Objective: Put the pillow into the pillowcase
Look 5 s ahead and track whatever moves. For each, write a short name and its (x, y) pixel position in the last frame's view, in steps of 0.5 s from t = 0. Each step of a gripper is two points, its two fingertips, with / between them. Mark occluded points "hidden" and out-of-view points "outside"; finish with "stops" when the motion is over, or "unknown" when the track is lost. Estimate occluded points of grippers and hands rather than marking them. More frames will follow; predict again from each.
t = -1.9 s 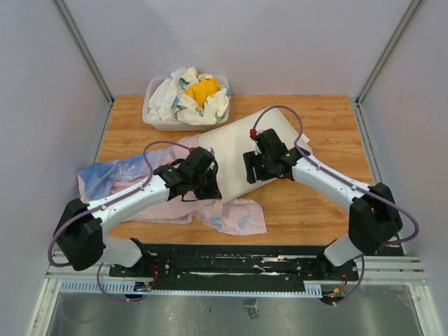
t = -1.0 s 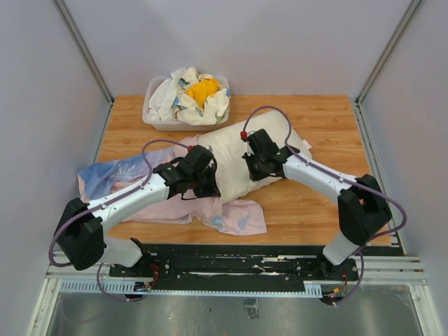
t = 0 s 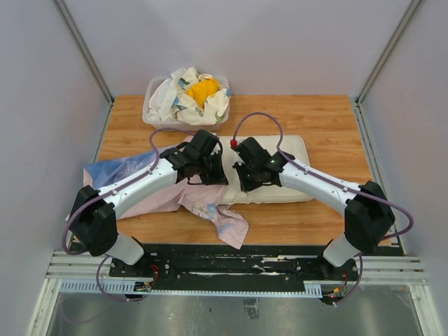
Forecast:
cream pillow: (260, 170) (256, 160) (257, 158) (258, 156) (258, 158) (255, 166) stops
pink and blue pillowcase: (166, 188) (165, 191) (165, 194) (165, 198) (165, 200) (160, 200) stops
robot's left gripper: (228, 183)/(228, 183) (225, 190)/(225, 190) (224, 196)/(224, 196) (230, 191)/(230, 191) (235, 183)/(235, 183) (224, 188)/(231, 186) (208, 157)/(220, 154) (192, 151)/(205, 149) (194, 142)/(197, 142) (197, 142)/(197, 142) (201, 140)/(201, 140)
robot's right gripper: (242, 189)/(242, 188) (236, 177)/(236, 177) (236, 182)/(237, 182) (239, 180)/(239, 180) (242, 175)/(242, 175) (241, 189)/(241, 189) (235, 191)/(243, 188) (231, 185)/(241, 181) (228, 161)/(240, 158) (222, 147)/(235, 144) (226, 151)/(226, 151)

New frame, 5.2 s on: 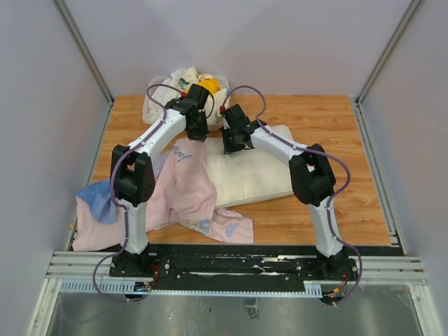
cream pillow: (255, 167) (256, 169) (257, 170) (257, 169) (256, 171) (256, 174) (253, 175) stops
robot's left gripper: (204, 140)/(204, 140) (219, 139)/(219, 139) (222, 142)/(222, 142) (222, 142)/(222, 142) (223, 142)/(223, 142) (228, 134)/(228, 134) (234, 131)/(234, 131) (224, 145)/(229, 143) (200, 154)/(209, 153) (198, 204)/(211, 206) (193, 219)/(205, 222)
robot's right gripper: (225, 153)/(226, 153) (228, 152)/(229, 152) (238, 143)/(253, 141) (236, 147)/(251, 145) (240, 148)/(241, 148) (238, 146)/(239, 145) (232, 144)/(233, 144) (228, 150)/(238, 148) (238, 152)/(250, 150) (238, 184)/(251, 179) (245, 194)/(258, 190)

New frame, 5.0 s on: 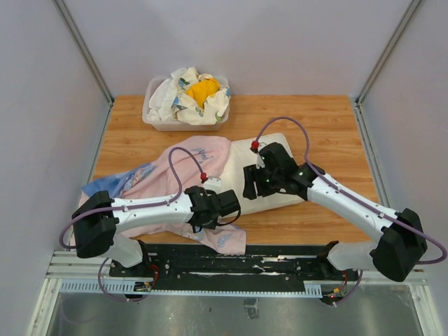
cream pillow: (251, 176) (251, 176) (251, 176) (251, 174) (251, 174) (259, 164) (260, 163) (260, 163) (259, 162) (260, 156) (263, 153)
pink and blue pillowcase: (162, 197) (162, 197) (163, 197) (163, 196) (164, 197) (176, 197) (178, 197) (178, 197) (178, 197) (180, 195) (184, 194)
robot's left gripper: (194, 219)/(207, 221) (195, 218)/(195, 218) (209, 215)/(209, 215) (212, 216)/(212, 216) (213, 216)/(213, 216) (233, 204)/(233, 204) (238, 209)/(238, 209) (239, 209)/(239, 209) (238, 208)/(238, 208) (243, 199)/(243, 199) (248, 187)/(248, 187)
robot's right gripper: (244, 194)/(258, 190) (247, 199)/(261, 195) (245, 206)/(263, 200) (244, 203)/(245, 202) (246, 195)/(247, 195) (247, 192)/(258, 188) (263, 181)/(282, 176) (260, 184)/(272, 180) (260, 181)/(261, 181) (258, 168)/(259, 168) (261, 163)/(262, 163)

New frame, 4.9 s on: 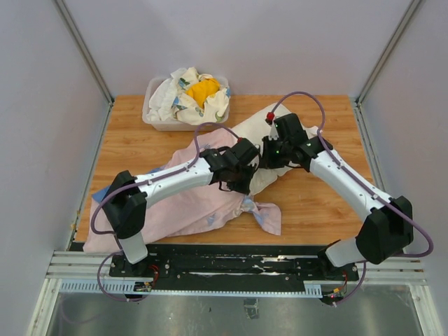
cream pillow: (262, 151) (266, 156) (266, 156) (267, 156) (267, 156) (267, 156) (266, 156) (262, 158) (250, 165) (237, 173) (233, 176)
pink and blue pillowcase: (183, 194) (184, 193) (184, 193) (184, 193) (184, 193) (184, 193) (184, 193) (181, 194) (169, 199) (156, 207) (151, 209)
robot's left gripper: (248, 191)/(248, 191) (244, 200)/(244, 200) (245, 193)/(250, 194) (242, 157)/(253, 158) (232, 156)/(243, 156) (232, 156)/(244, 155) (232, 157)/(243, 155) (231, 159)/(241, 157) (226, 150)/(238, 149) (236, 143)/(248, 142) (222, 156)/(235, 156)
robot's right gripper: (259, 166)/(260, 166) (259, 163)/(259, 163) (259, 169)/(262, 169) (274, 165)/(285, 168) (287, 137)/(303, 143) (298, 132)/(314, 139) (293, 133)/(307, 141) (292, 140)/(292, 140) (280, 154)/(281, 155) (269, 160)/(270, 161) (268, 162)/(268, 162)

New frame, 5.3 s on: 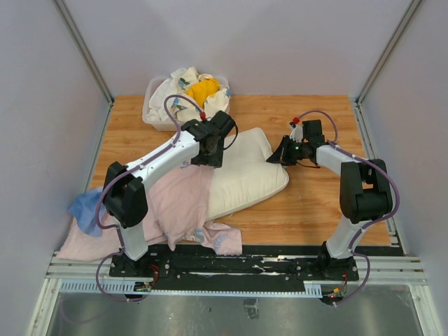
cream pillow: (233, 176) (233, 176) (235, 174) (237, 171) (252, 150) (254, 151) (248, 159) (244, 161) (239, 164) (236, 174) (233, 177)
pink and blue pillowcase: (151, 209) (151, 209) (154, 208) (156, 206) (178, 196) (184, 192) (179, 195) (175, 198) (171, 200) (164, 207) (161, 210)
robot's left gripper: (200, 165)/(214, 166) (198, 178)/(212, 180) (196, 183)/(204, 185) (212, 173)/(212, 173) (236, 158)/(236, 158) (249, 144)/(249, 144) (241, 164)/(241, 164) (235, 165)/(241, 164) (226, 149)/(238, 147) (226, 153)/(240, 151) (245, 143)/(260, 140)
robot's right gripper: (268, 162)/(268, 162) (267, 162)/(268, 162) (267, 162)/(268, 162) (269, 159)/(270, 159) (277, 118)/(278, 119) (278, 126)/(279, 127) (277, 143)/(278, 143) (272, 143)/(273, 143) (270, 145)/(270, 145) (269, 159)/(269, 159) (266, 159)/(267, 159)

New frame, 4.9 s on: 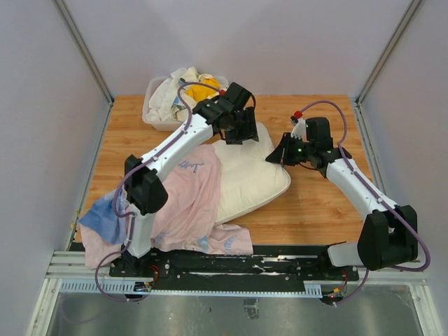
cream pillow: (234, 176) (230, 179) (230, 178) (228, 182) (226, 185) (227, 184) (228, 179) (226, 171) (216, 173) stops
pink and blue pillowcase: (161, 209) (157, 211) (157, 211) (155, 212) (154, 213) (154, 211) (153, 206) (150, 193) (143, 189) stops
robot's left gripper: (243, 143)/(258, 139) (246, 147)/(262, 143) (246, 144)/(262, 139) (242, 143)/(258, 139) (204, 174)/(221, 170) (182, 210)/(198, 204) (187, 204)/(202, 200) (186, 181)/(200, 179) (190, 160)/(206, 156) (217, 153)/(233, 151) (244, 155)/(260, 155)
robot's right gripper: (267, 159)/(267, 160) (263, 162)/(263, 162) (261, 157)/(262, 157) (259, 162)/(260, 162) (259, 169)/(260, 169) (258, 170)/(259, 170) (261, 169)/(261, 169) (262, 167)/(263, 167) (252, 174)/(257, 174) (258, 162)/(273, 166) (290, 162)/(308, 171)

